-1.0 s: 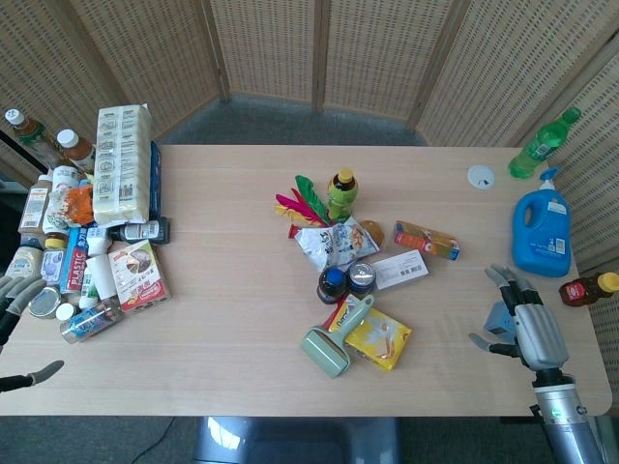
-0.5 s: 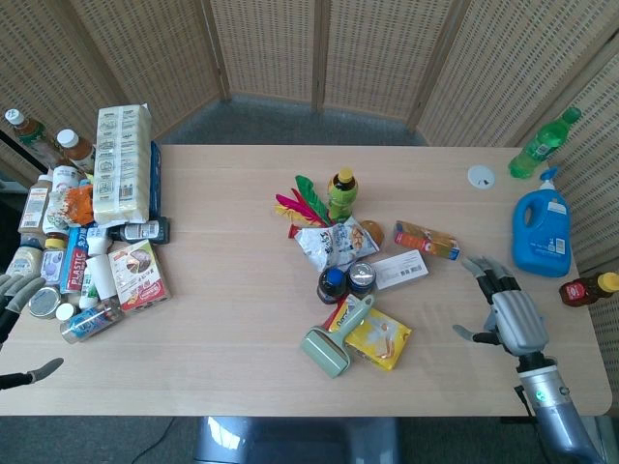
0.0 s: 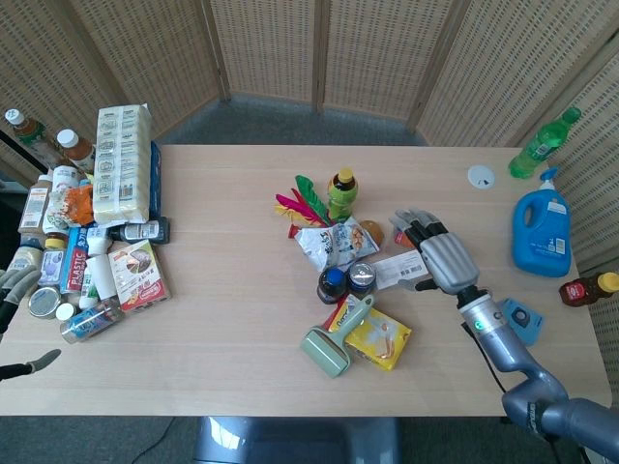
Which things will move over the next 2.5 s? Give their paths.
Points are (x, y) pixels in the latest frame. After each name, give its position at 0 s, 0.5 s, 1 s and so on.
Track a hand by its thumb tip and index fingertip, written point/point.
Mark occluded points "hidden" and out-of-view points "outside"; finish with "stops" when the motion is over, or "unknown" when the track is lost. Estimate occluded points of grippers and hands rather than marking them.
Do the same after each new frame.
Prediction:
cola bottle with blue cap: (332, 285) (332, 285) (317, 280) (313, 278) (319, 295) (307, 310)
mint green lint roller: (333, 343) (333, 343) (333, 343) (333, 343) (333, 343) (318, 374)
left robot hand: (60, 351)/(41, 273) (51, 341)/(29, 263) stops
right robot hand: (399, 282)/(390, 219) (352, 279)/(336, 220) (328, 266)/(311, 227) (324, 260)/(307, 221) (329, 271)/(322, 238) (335, 260)/(327, 224)

